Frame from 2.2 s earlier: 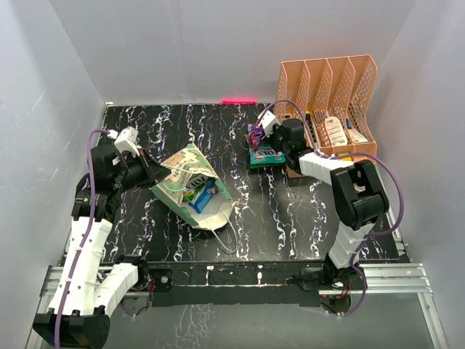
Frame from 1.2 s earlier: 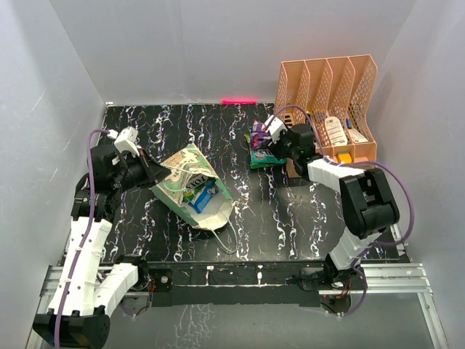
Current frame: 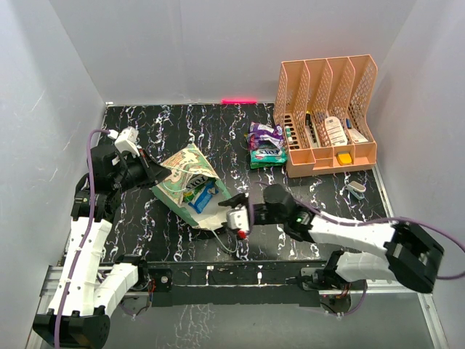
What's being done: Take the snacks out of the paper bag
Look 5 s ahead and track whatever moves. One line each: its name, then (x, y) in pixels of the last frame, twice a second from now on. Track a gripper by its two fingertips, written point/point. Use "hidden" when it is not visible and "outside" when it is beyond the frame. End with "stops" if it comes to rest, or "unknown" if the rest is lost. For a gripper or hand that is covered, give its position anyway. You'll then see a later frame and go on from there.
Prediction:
green patterned paper bag: (192, 187) (191, 187) (190, 185) (189, 177) (188, 172) (185, 179) (186, 175) (183, 172) (182, 173) (186, 184) (188, 185)
green-yellow Fox's candy packet: (193, 185) (193, 185) hidden hidden hidden hidden hidden hidden hidden (193, 198) (194, 201)
blue snack bar: (204, 196) hidden hidden hidden hidden (206, 182) hidden hidden hidden hidden hidden
robot's left gripper: (170, 171)/(170, 170) (171, 171)/(171, 171) (172, 171)/(172, 171) (172, 172)/(173, 172) (171, 173)/(171, 173) (171, 183)/(171, 183) (178, 182)/(178, 182) (176, 183)/(177, 183) (167, 185)/(167, 184) (167, 183)/(167, 183) (169, 180)/(169, 180)
robot's right gripper: (220, 222)/(218, 204) (197, 202)/(196, 188) (185, 191)/(188, 171) (188, 183)/(192, 168) (194, 174)/(194, 173) (191, 194)/(192, 190) (178, 194)/(185, 175) (185, 178)/(189, 171) (189, 176)/(190, 175) (201, 206)/(201, 204) (204, 219)/(202, 204)

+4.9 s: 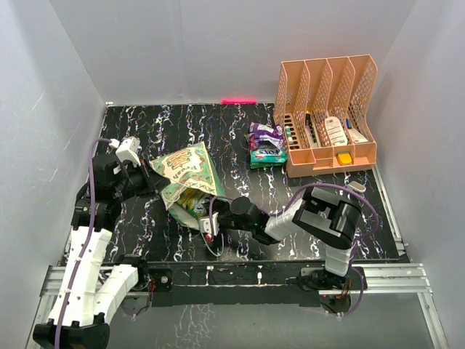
purple snack packet: (265, 136) (265, 136) (265, 136) (265, 136) (265, 136) (265, 136) (265, 136) (265, 136) (263, 141) (262, 147) (262, 148)
green-yellow Fox's candy packet: (195, 201) (193, 199) (192, 197) (187, 206) (210, 196) (238, 169) (252, 117) (270, 107) (271, 139) stops
robot's right gripper: (204, 218)/(203, 205) (194, 214)/(192, 197) (192, 197)/(192, 196) (192, 201)/(192, 200) (228, 195)/(229, 193) (249, 158)/(250, 156) (258, 103)/(259, 101) (271, 95)/(272, 94) (267, 134)/(268, 133) (261, 147)/(261, 146) (260, 152)/(264, 143)

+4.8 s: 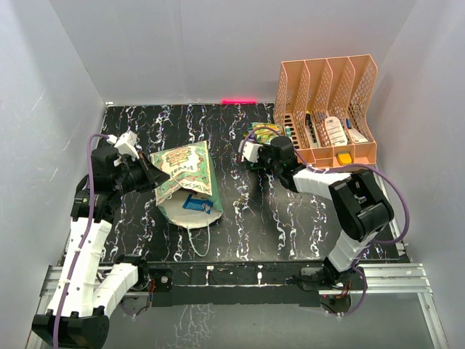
green patterned paper bag: (187, 184) (187, 184) (187, 184) (187, 184) (186, 183) (185, 182) (184, 173) (183, 175) (182, 180) stops
green-yellow Fox's candy packet: hidden hidden hidden hidden hidden hidden hidden hidden (182, 196) (199, 199) (242, 202)
blue snack bar: (198, 204) (198, 204) (198, 204) (198, 204) hidden hidden hidden hidden (185, 209) stops
robot's left gripper: (168, 175)/(168, 175) (168, 175)/(169, 175) (169, 175)/(170, 175) (172, 175)/(172, 175) (176, 172)/(176, 172) (176, 171)/(176, 171) (175, 171)/(175, 171) (167, 170)/(167, 170) (165, 163)/(165, 163) (163, 161)/(163, 161) (160, 163)/(160, 162)
robot's right gripper: (260, 151)/(262, 146) (259, 151)/(268, 138) (227, 240)/(227, 224) (190, 228)/(188, 213) (180, 206)/(182, 192) (170, 188)/(174, 173) (171, 177)/(172, 172) (176, 180)/(176, 178) (180, 193)/(180, 192) (188, 189)/(188, 187) (237, 181)/(238, 179)

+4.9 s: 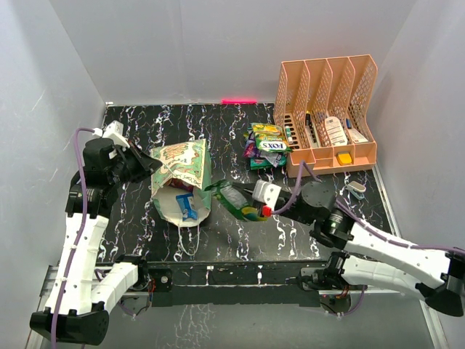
green-yellow Fox's candy packet: (236, 201) (282, 205) (285, 207) (284, 207) (279, 204) stops
blue snack bar: (187, 207) (187, 207) (187, 207) (187, 207) (187, 207) (187, 207) (186, 206) (189, 203) (194, 213) (214, 218) (246, 207)
robot's right gripper: (231, 185)/(232, 183) (279, 178)/(280, 177) (287, 184)/(288, 183) (259, 190)/(260, 189) (232, 194)/(240, 180) (190, 240)/(190, 221) (180, 223)/(180, 207) (184, 214)/(185, 209) (186, 219)/(186, 217) (207, 229)/(207, 228) (233, 202)/(233, 200)

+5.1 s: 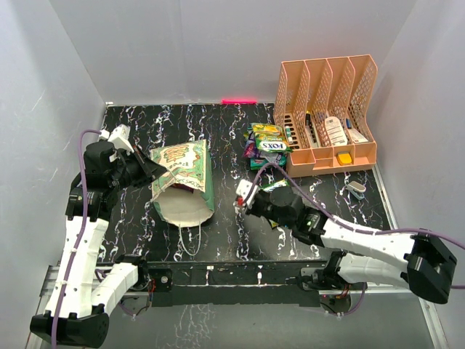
green patterned paper bag: (182, 182) (182, 182) (182, 182) (183, 182) (185, 179) (185, 179) (183, 178) (181, 172) (183, 174) (180, 189) (176, 195)
pink-purple candy packet: (182, 178) (182, 178) (182, 178) (182, 178) (183, 177) (183, 177) (182, 175) (180, 171) (186, 173) (189, 194) (186, 204)
robot's left gripper: (165, 168)/(165, 168) (165, 169)/(165, 169) (165, 169)/(165, 169) (169, 167)/(170, 167) (177, 164)/(177, 164) (178, 165)/(178, 165) (179, 166)/(179, 166) (178, 168)/(179, 168) (173, 170)/(173, 170) stops
robot's right gripper: (237, 196)/(238, 194) (239, 188)/(240, 186) (243, 206)/(245, 203) (231, 217)/(234, 204) (185, 228)/(185, 213) (189, 197)/(189, 184) (185, 189)/(184, 176) (179, 164)/(179, 162) (188, 177)/(188, 175) (195, 219)/(194, 218) (193, 221)/(192, 205)

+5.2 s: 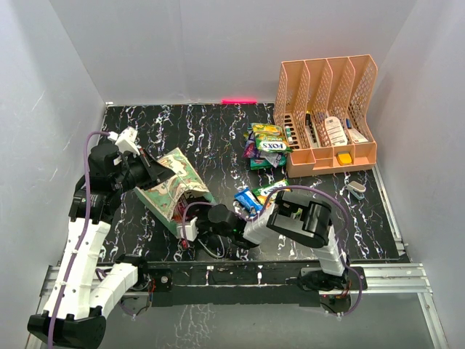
pink-purple candy packet: (185, 203) (183, 203) (186, 216) (206, 217) (257, 188) (284, 181) (279, 188) (276, 188) (274, 192) stops
robot's right gripper: (188, 216)/(187, 200) (183, 205)/(183, 204) (192, 215)/(192, 213) (219, 230)/(219, 228) (265, 193)/(267, 193) (285, 185)/(286, 185) (274, 195)/(275, 194) (255, 196)/(273, 187) (208, 228)/(212, 205) (176, 207)/(179, 194) (170, 192)/(176, 179)

